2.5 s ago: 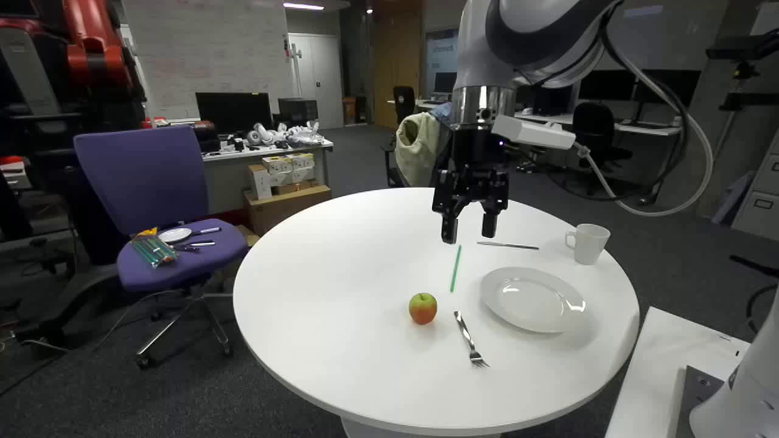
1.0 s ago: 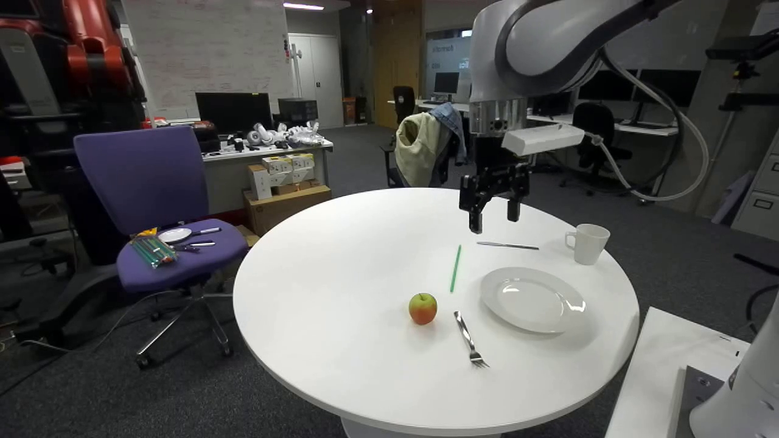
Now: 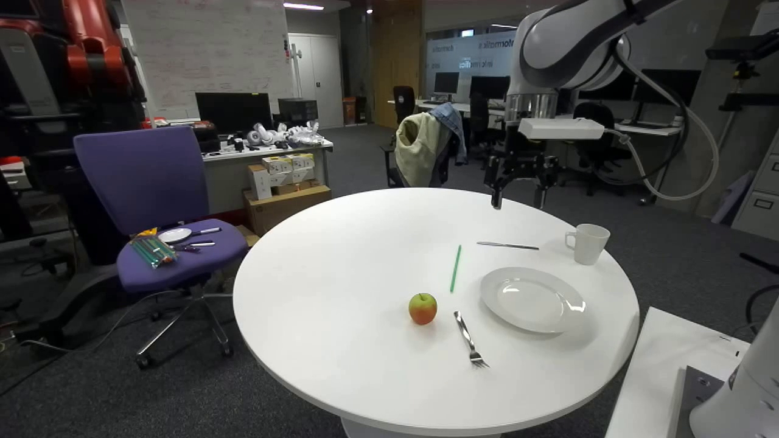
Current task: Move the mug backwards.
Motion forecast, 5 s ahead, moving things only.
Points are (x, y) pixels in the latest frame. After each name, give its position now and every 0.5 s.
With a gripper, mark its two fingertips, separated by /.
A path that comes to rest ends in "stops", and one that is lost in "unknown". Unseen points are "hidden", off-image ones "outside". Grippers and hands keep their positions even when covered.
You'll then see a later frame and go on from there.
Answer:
gripper: (536, 207)/(498, 209) (534, 209)/(496, 211) (534, 208)/(498, 205) (553, 211)/(518, 208) (579, 207)/(544, 210) (581, 206)/(546, 210) (579, 209)/(545, 213) (580, 214)/(548, 219) (581, 213)/(553, 221) (580, 215)/(552, 223) (584, 222)/(555, 229)

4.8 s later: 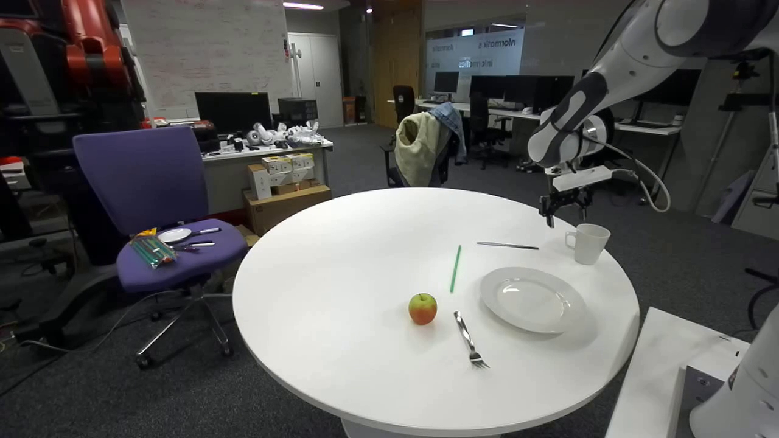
gripper: (581, 219)/(553, 227) (588, 225)/(559, 232) (588, 228)/(559, 235) (580, 229)/(551, 234) (581, 228)/(553, 233) (586, 227)/(557, 232) (585, 231)/(555, 234) (585, 235)/(556, 238) (585, 235)/(556, 238) (586, 236)/(557, 240) (584, 242)/(565, 246)

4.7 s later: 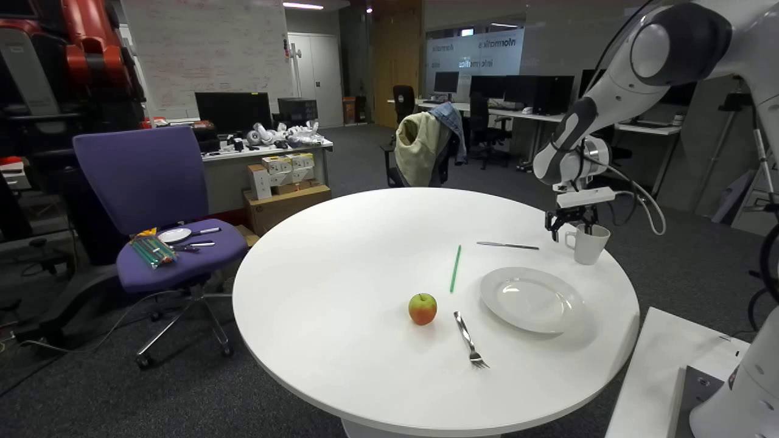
white mug: (589, 243) (590, 243) (590, 243) (586, 242) (573, 241) (559, 242) (547, 243) (542, 243) stops
gripper: (587, 237)/(558, 241) (582, 245)/(568, 247) (582, 245)/(569, 247) (577, 242)/(564, 244) (564, 242)/(552, 244) (552, 242)/(539, 244) (537, 242)/(525, 243) (532, 245)/(519, 245) (525, 242)/(513, 242) (525, 242)/(513, 243) (530, 241)/(520, 244)

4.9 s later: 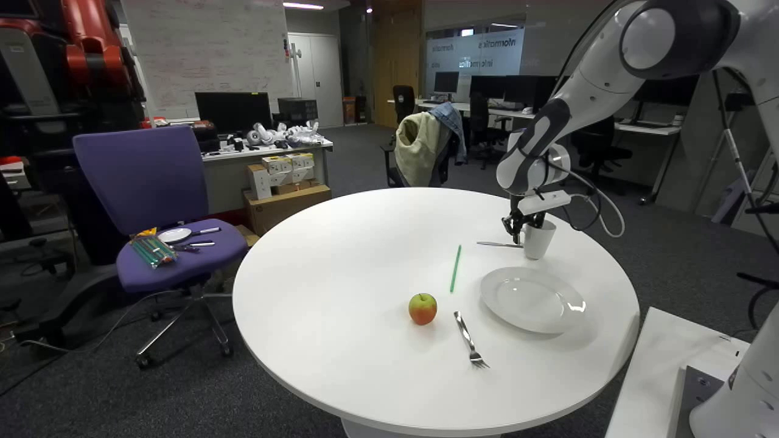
gripper: (529, 240)/(518, 243) (533, 244)/(525, 249) (532, 245)/(522, 248) (526, 246)/(514, 246) (521, 244)/(509, 241) (525, 246)/(513, 245) (528, 248)/(516, 247) (534, 248)/(512, 246) (539, 244)/(510, 244) stops

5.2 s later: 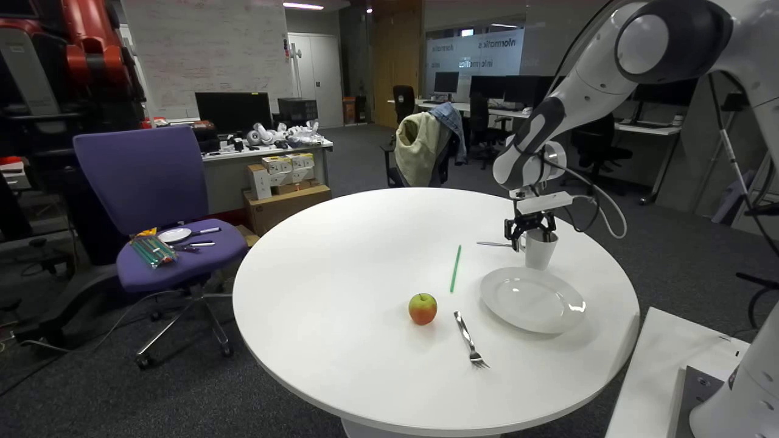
white mug: (539, 249) (539, 249) (541, 249) (543, 249) (543, 251) (534, 250) (525, 248) (525, 247) (528, 248) (538, 240) (534, 232)
gripper: (546, 245)/(519, 251) (547, 245)/(520, 253) (545, 246)/(526, 253) (537, 251)/(534, 253) (535, 252)/(532, 253) (523, 251)/(520, 251) (514, 243)/(511, 242) (517, 241)/(514, 240) (519, 243)/(517, 241) (529, 235)/(526, 235) (525, 229)/(522, 228)

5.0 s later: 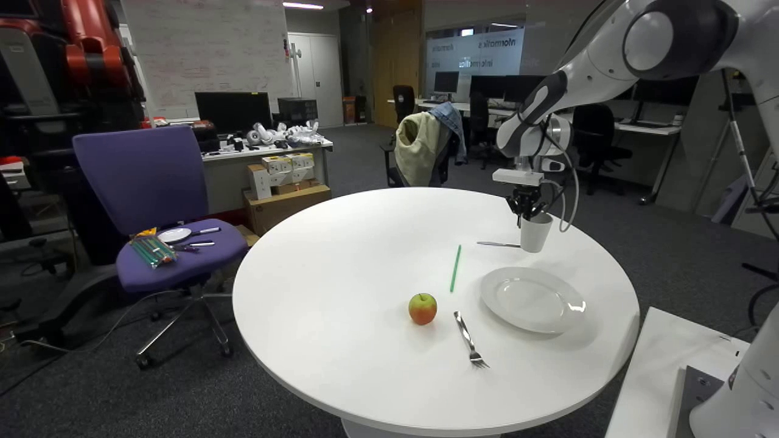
white mug: (534, 232) (529, 233) (524, 235) (522, 237) (521, 240) stops
gripper: (525, 229)/(522, 228) (520, 230)/(517, 230) (515, 231)/(513, 230) (512, 232)/(510, 232) (513, 235)/(510, 234) (515, 236)/(512, 235) (516, 238)/(513, 237) (516, 241)/(514, 240) (517, 241)/(513, 239) (521, 238)/(506, 232) (528, 233)/(505, 225)

